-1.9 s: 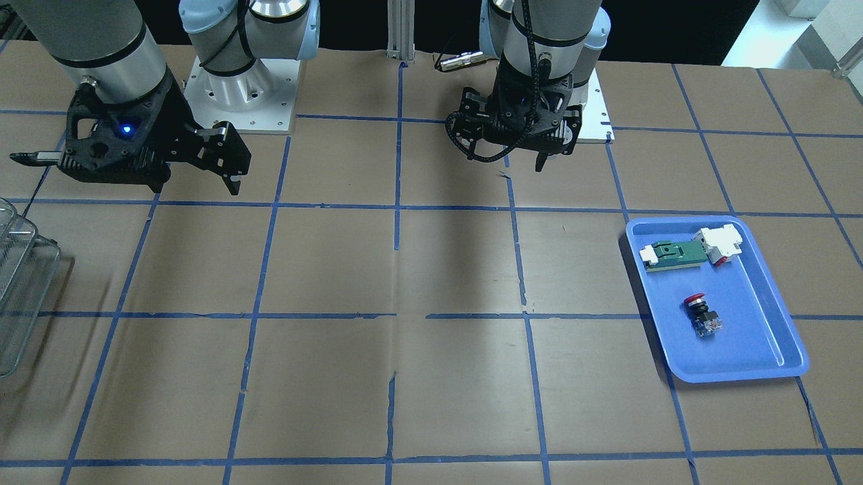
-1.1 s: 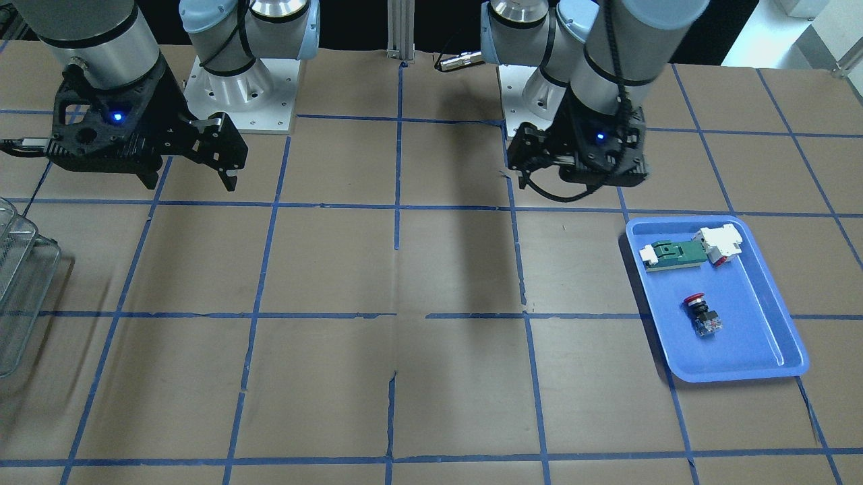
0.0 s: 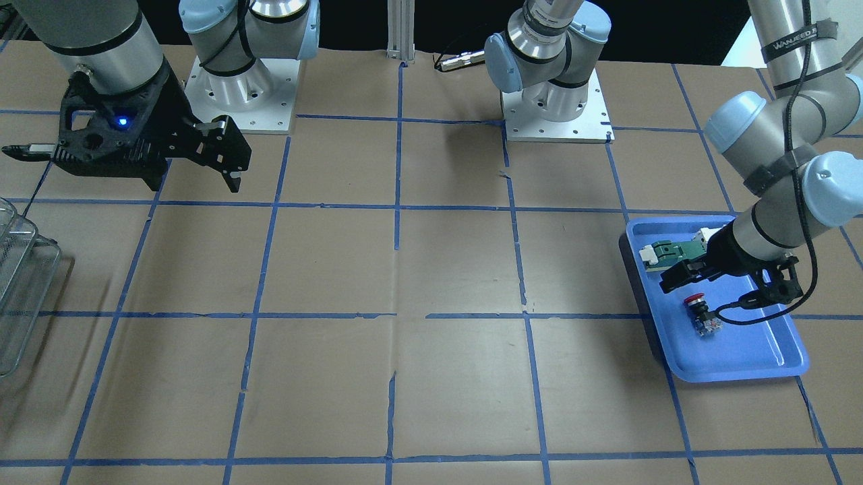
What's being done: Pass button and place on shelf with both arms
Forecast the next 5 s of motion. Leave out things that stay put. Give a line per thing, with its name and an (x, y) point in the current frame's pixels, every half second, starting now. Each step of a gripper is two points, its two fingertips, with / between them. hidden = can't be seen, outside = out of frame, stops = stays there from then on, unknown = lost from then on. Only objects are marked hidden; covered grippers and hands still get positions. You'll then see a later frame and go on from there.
red-capped push button: (703, 315) (703, 315) (702, 317) (702, 320) (701, 324) (703, 326) (705, 328) (707, 332) (703, 337) (690, 335) (578, 315)
robot's left gripper: (703, 278)/(663, 289) (712, 294)/(673, 303) (703, 291)/(669, 299) (695, 292)/(680, 295) (691, 302)/(690, 302) (698, 306)/(677, 307) (713, 311)/(671, 319) (703, 320)/(679, 324) (710, 326)/(690, 324) (704, 323)/(682, 312) (629, 319)/(613, 299)
robot's right gripper: (235, 187)/(163, 186) (235, 187)/(163, 186) (235, 186)/(164, 185) (235, 187)/(163, 185) (233, 186)/(161, 185) (232, 185)/(160, 184) (233, 185)/(161, 184) (233, 185)/(162, 184) (232, 185)/(160, 184) (232, 185)/(160, 184) (206, 173)/(132, 174)

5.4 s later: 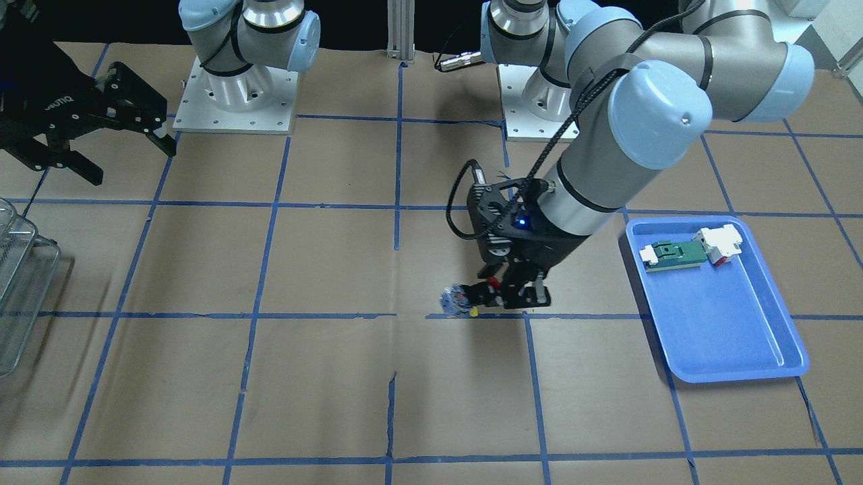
red-capped push button: (468, 296) (349, 244) (252, 195) (207, 155) (190, 141) (178, 130) (169, 120) (170, 111) (155, 119) (97, 167) (39, 215)
robot's left gripper: (492, 302)/(485, 278) (346, 255)/(349, 232) (272, 211)/(280, 189) (230, 179)/(242, 158) (217, 167)/(229, 147) (200, 156)/(214, 136) (195, 152)/(209, 132) (194, 142)/(209, 122) (193, 138)/(211, 114) (194, 137)/(227, 91) (266, 175)/(276, 124)
robot's right gripper: (173, 152)/(105, 177) (149, 119)/(94, 176) (140, 116)/(111, 179) (160, 109)/(139, 170) (165, 107)/(145, 168) (173, 93)/(155, 153) (179, 83)/(161, 142) (184, 90)/(170, 135) (183, 101)/(175, 128) (179, 105)/(170, 132) (84, 179)/(72, 206)

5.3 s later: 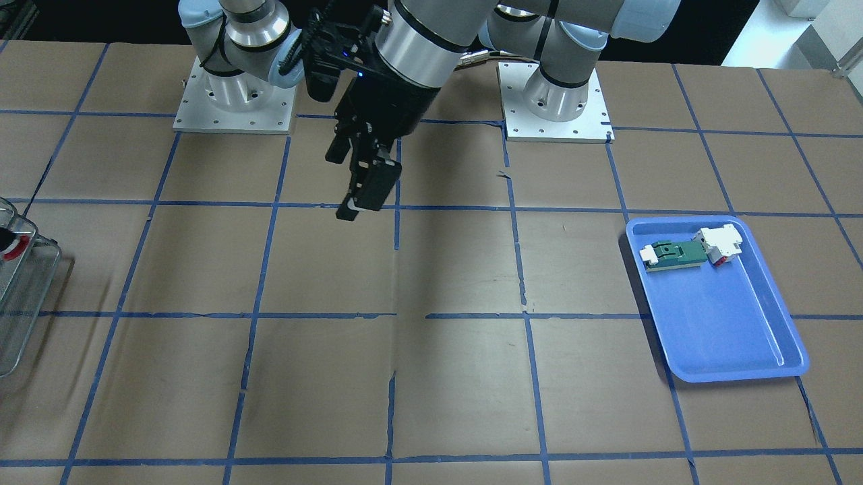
robot's left gripper: (343, 215)/(333, 163) (467, 257)/(430, 207) (522, 254)/(463, 216) (550, 227)/(485, 195) (587, 203)/(519, 181) (590, 185)/(524, 176) (585, 173)/(521, 167) stops
robot's right gripper: outside outside outside outside outside outside (119, 138)/(41, 164) (203, 148)/(132, 142) (206, 174)/(132, 168) (220, 181)/(151, 171) (236, 180)/(170, 168)

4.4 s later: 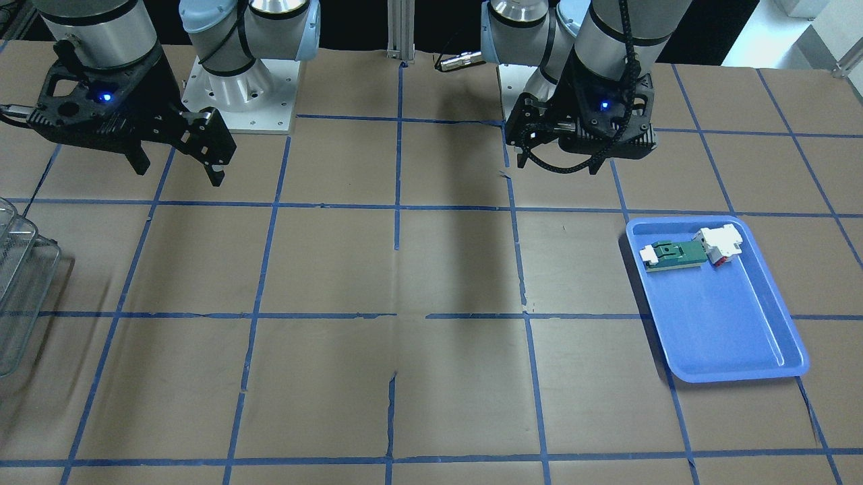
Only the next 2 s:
robot's right gripper: (217, 182)/(147, 172) (236, 180)/(169, 168) stops

